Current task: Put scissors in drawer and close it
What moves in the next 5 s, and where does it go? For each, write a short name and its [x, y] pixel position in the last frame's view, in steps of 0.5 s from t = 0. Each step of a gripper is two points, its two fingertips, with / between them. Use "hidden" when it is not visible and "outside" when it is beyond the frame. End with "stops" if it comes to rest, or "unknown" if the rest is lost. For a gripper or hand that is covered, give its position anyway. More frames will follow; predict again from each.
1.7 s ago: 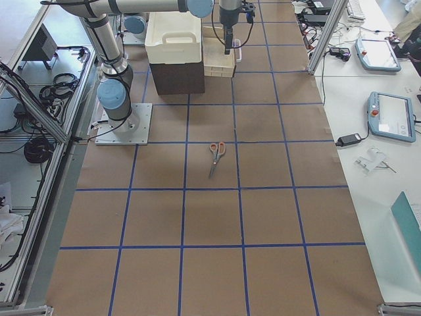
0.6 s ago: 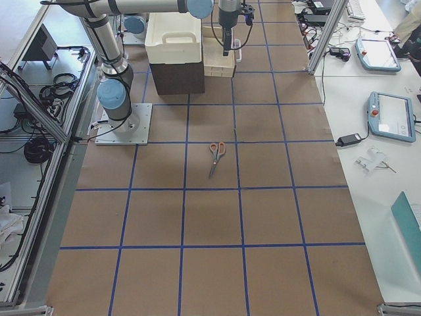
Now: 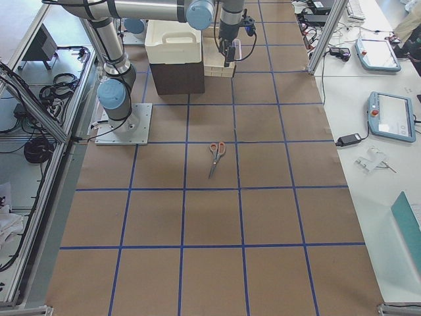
orange-handled scissors: [216, 157] [216, 157] [216, 157] [216, 157] [216, 157] [216, 157] [216, 157] [216, 157] [216, 157] [218, 156] [226, 149]
left gripper: [227, 66]/[222, 55] [225, 95]/[215, 82] [225, 121]/[211, 108] [226, 141]/[209, 132] [227, 155]/[208, 149] [225, 159]/[209, 156] [220, 161]/[210, 158] [216, 162]/[212, 161] [216, 162]/[212, 161] [219, 161]/[215, 160] [227, 153]/[223, 153]

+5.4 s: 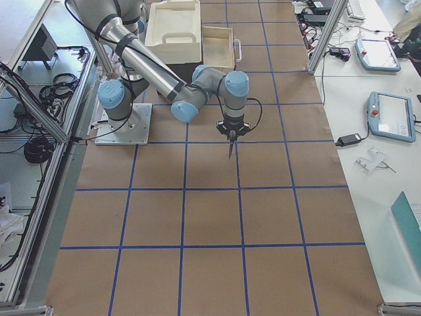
orange-handled scissors: [232, 137] [244, 111] [239, 89] [233, 69] [226, 48] [224, 43] [221, 41] [220, 43] [220, 46] [219, 50] [218, 51]
left gripper: [234, 142]/[230, 142] [246, 115]/[242, 115] [241, 93]/[237, 93] [235, 72]/[231, 72] [228, 51]/[224, 51] [226, 46]/[222, 46] [223, 44]/[219, 44] [223, 46]/[218, 46] [222, 48]/[217, 48] [227, 46]/[213, 46] [232, 43]/[214, 43]

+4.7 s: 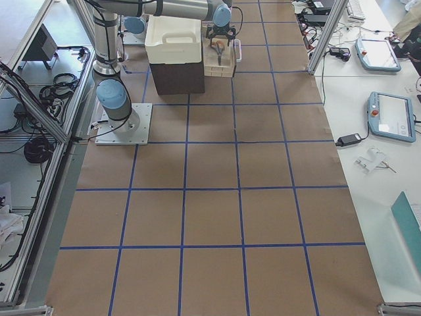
left gripper: [229, 45]/[211, 45] [233, 41]/[215, 41] [239, 42]/[220, 41] [245, 47]/[225, 43] [241, 49]/[228, 41] [237, 49]/[229, 39] [236, 48]/[230, 38] [234, 47]/[230, 38] [232, 47]/[229, 38] stops
right gripper: outside outside outside outside outside outside outside [251, 40]/[247, 30] [248, 48]/[244, 37] [246, 53]/[242, 43] [243, 52]/[240, 42]

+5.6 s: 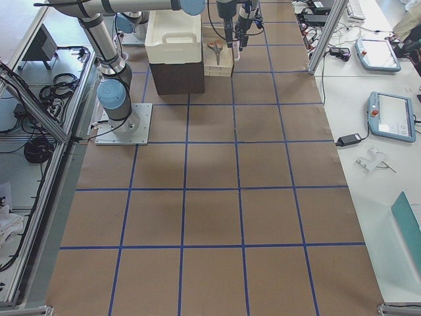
wooden drawer with white handle: [217, 51] [214, 51] [213, 51] [212, 51] [210, 51] [207, 50] [203, 50] [200, 50] [197, 50] [194, 49] [191, 49]
right gripper: [241, 51]/[237, 41] [237, 50]/[234, 41] [236, 50]/[233, 41] [235, 50]/[232, 41] [233, 51]/[230, 41] [230, 50]/[227, 41] [226, 50]/[224, 40] [223, 50]/[220, 39] [219, 49]/[216, 38] [215, 49]/[212, 36] [213, 49]/[208, 35]

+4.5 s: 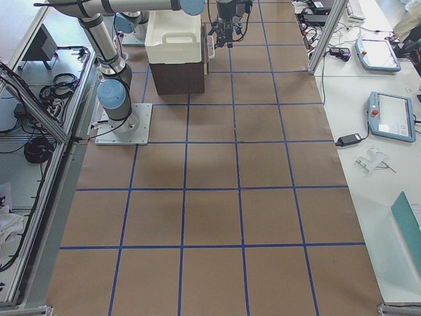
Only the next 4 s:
right gripper: [215, 49]/[211, 36] [213, 49]/[208, 35] [214, 47]/[209, 33] [216, 45]/[212, 32] [224, 36]/[221, 25] [240, 18]/[237, 11] outside outside outside

